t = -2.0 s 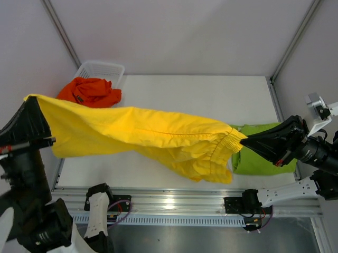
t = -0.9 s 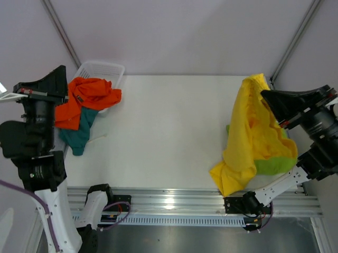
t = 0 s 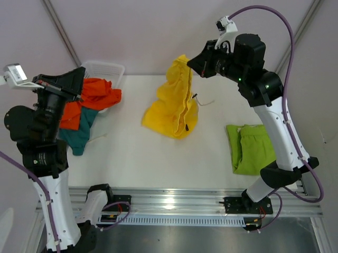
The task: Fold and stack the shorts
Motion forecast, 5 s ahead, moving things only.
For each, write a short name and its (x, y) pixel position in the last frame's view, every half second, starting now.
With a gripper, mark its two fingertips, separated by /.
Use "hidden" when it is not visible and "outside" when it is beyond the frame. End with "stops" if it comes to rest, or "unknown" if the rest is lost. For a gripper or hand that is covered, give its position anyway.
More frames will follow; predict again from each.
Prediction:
yellow shorts: (173, 105) (179, 109) (183, 112) (183, 112) (183, 112) (186, 110) (201, 113) (220, 108) (203, 105) (196, 90) (194, 102)
robot's left gripper: (82, 66)/(83, 66) (128, 103)/(140, 106) (160, 122)/(175, 131) (167, 124)/(182, 135) (167, 130)/(178, 138) (168, 131)/(168, 131) (155, 120)/(155, 120) (160, 115)/(160, 115) (140, 77)/(140, 77) (141, 50)/(141, 50) (121, 89)/(121, 89)
robot's right gripper: (189, 62)/(189, 62) (186, 65)/(186, 65) (186, 65)/(186, 65) (186, 65)/(186, 65) (187, 65)/(187, 65) (198, 63)/(198, 63) (279, 57)/(279, 57) (317, 57)/(317, 57) (291, 51)/(291, 51) (283, 37)/(283, 37) (294, 74)/(294, 74)

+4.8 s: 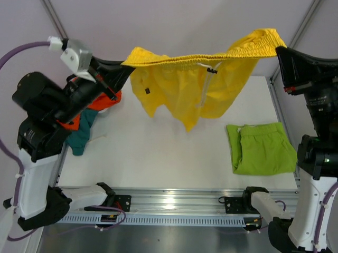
yellow shorts: (196, 77) (191, 134) (189, 145) (193, 119) (196, 116) (190, 150) (183, 142) (178, 127) (178, 114) stops
robot's left gripper: (133, 62)/(133, 62) (107, 109)/(107, 109) (106, 124)/(106, 124) (150, 83)/(150, 83) (126, 101)/(126, 101) (137, 104)/(137, 104) (163, 120)/(163, 120) (144, 84)/(158, 80) (135, 94)/(151, 90) (126, 107)/(141, 101) (102, 96)/(117, 86)
robot's right gripper: (284, 45)/(284, 45) (297, 101)/(297, 101) (294, 144)/(294, 144) (278, 68)/(278, 68) (295, 104)/(295, 104) (281, 115)/(281, 115) (232, 119)/(232, 119) (211, 61)/(218, 72) (215, 78)/(226, 87) (183, 111)/(193, 112) (139, 134)/(147, 132)

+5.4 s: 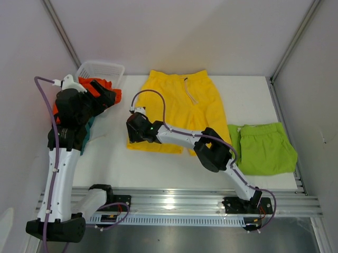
yellow shorts: (178, 114) (178, 114) (181, 119) (182, 128) (182, 133) (180, 134) (180, 134) (180, 134) (180, 135) (179, 137) (183, 141)
robot's left gripper: (98, 103)/(114, 93) (100, 108)/(116, 98) (101, 110)/(117, 101) (106, 116)/(122, 107) (106, 115)/(122, 107) (108, 116)/(123, 107) (116, 120)/(131, 113) (114, 119)/(129, 111) (112, 118)/(127, 111) (114, 118)/(129, 111) (123, 124)/(137, 116)
robot's right gripper: (131, 139)/(140, 137) (135, 143)/(135, 143) (145, 155)/(145, 155) (165, 182)/(170, 180) (161, 187)/(169, 183) (159, 186)/(159, 186) (161, 192)/(169, 188) (149, 190)/(161, 184) (151, 186)/(153, 185) (158, 191)/(158, 191) (170, 196)/(170, 196)

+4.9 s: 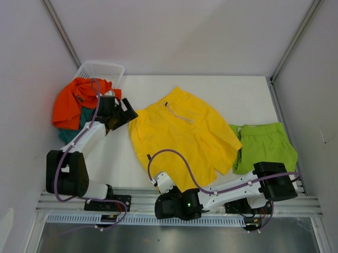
yellow shorts: (183, 141) (183, 143) (183, 144) (182, 144) (180, 145) (176, 146) (169, 150) (162, 153) (146, 154) (145, 151) (152, 145)
robot's left gripper: (123, 124)/(137, 116) (128, 126)/(139, 119) (127, 126)/(138, 119) (124, 128)/(135, 120) (118, 126)/(131, 117) (119, 132)/(129, 125) (125, 126)/(125, 126) (105, 123)/(105, 123) (83, 126)/(83, 126) (81, 123)/(81, 123) (90, 119)/(90, 119)
robot's right gripper: (170, 196)/(170, 196) (175, 202)/(175, 202) (176, 202)/(176, 202) (178, 202)/(178, 202) (179, 203)/(179, 203) (179, 203)/(179, 203) (177, 205)/(177, 205) (157, 218)/(157, 218) (151, 214)/(151, 214) (172, 165)/(172, 165) (193, 130)/(193, 130)

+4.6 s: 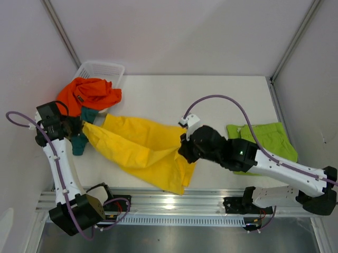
yellow shorts: (146, 150) (155, 143) (156, 141) (157, 136) (157, 135) (157, 135) (161, 135) (177, 139) stops
robot's left gripper: (83, 123)/(83, 123) (94, 118)/(94, 118) (101, 111)/(101, 111) (106, 106)/(106, 105) (107, 109)/(111, 92) (99, 101)/(106, 83) (97, 114)/(106, 97) (113, 114)/(126, 101) (135, 113)/(147, 104) (139, 116)/(151, 109) (138, 123)/(149, 114)
robot's right gripper: (179, 151)/(179, 151) (195, 127)/(195, 127) (200, 121)/(200, 121) (202, 117)/(202, 117) (201, 112)/(212, 114) (199, 133)/(209, 136) (209, 137)/(209, 137) (214, 132)/(225, 134) (180, 121)/(180, 121) (154, 119)/(154, 119) (156, 117)/(156, 117)

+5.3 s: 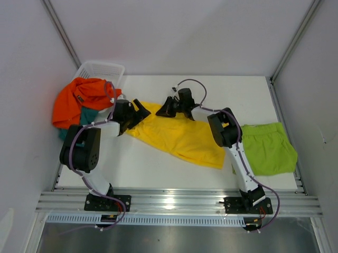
yellow shorts: (180, 134) (178, 134) (177, 134) (180, 137) (181, 142) (183, 147) (183, 146) (183, 145) (183, 145) (183, 145) (182, 143)
robot's left gripper: (138, 122)/(149, 113) (135, 123)/(146, 115) (119, 116)/(131, 108) (117, 131)/(130, 121) (114, 138)/(128, 128) (112, 139)/(126, 129) (112, 140)/(126, 130) (111, 139)/(125, 129) (107, 132)/(122, 122) (119, 150)/(132, 141) (124, 159)/(135, 148)
robot's right gripper: (157, 115)/(157, 115) (153, 115)/(154, 115) (137, 106)/(137, 107) (142, 116)/(142, 116) (145, 134)/(146, 135) (140, 143)/(142, 143) (139, 160)/(141, 160) (137, 160)/(145, 158) (139, 161)/(151, 151) (149, 138)/(149, 138) (147, 137)/(147, 137)

